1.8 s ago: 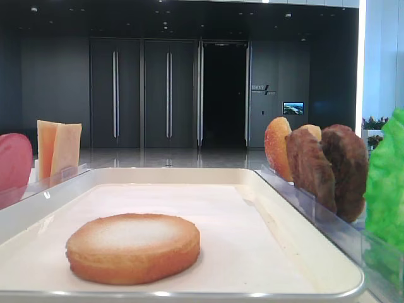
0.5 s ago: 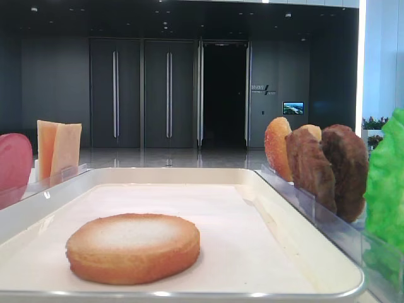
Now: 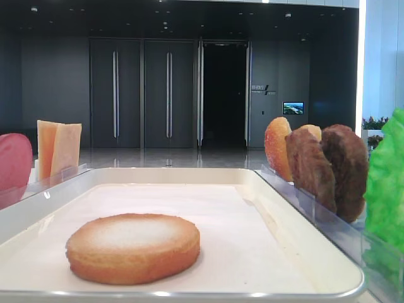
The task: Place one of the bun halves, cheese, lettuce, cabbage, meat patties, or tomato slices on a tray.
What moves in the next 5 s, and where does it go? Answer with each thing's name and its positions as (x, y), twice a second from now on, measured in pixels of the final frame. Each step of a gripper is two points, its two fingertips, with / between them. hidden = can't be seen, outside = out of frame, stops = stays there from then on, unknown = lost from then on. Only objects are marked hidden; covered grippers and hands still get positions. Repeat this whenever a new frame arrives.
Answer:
green lettuce leaf: (389, 188) (389, 188) (389, 188) (389, 188) (389, 188) (389, 188) (389, 188) (389, 188) (389, 188) (389, 184) (391, 165)

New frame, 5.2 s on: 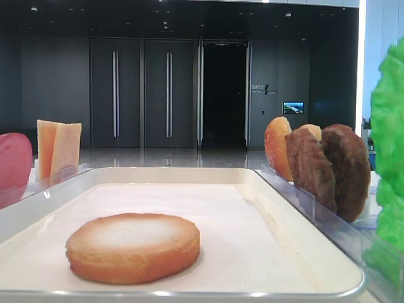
green lettuce leaf: (393, 123) (243, 66) (114, 78) (38, 89) (46, 120) (61, 139) (99, 178) (115, 205) (126, 229) stops
robot's right gripper: outside outside outside (68, 33)/(72, 37) (74, 45)/(77, 49) (77, 86)/(80, 89) (123, 120)/(126, 122) (151, 142)/(160, 148) (155, 123)/(203, 156) (288, 78)/(331, 96) outside

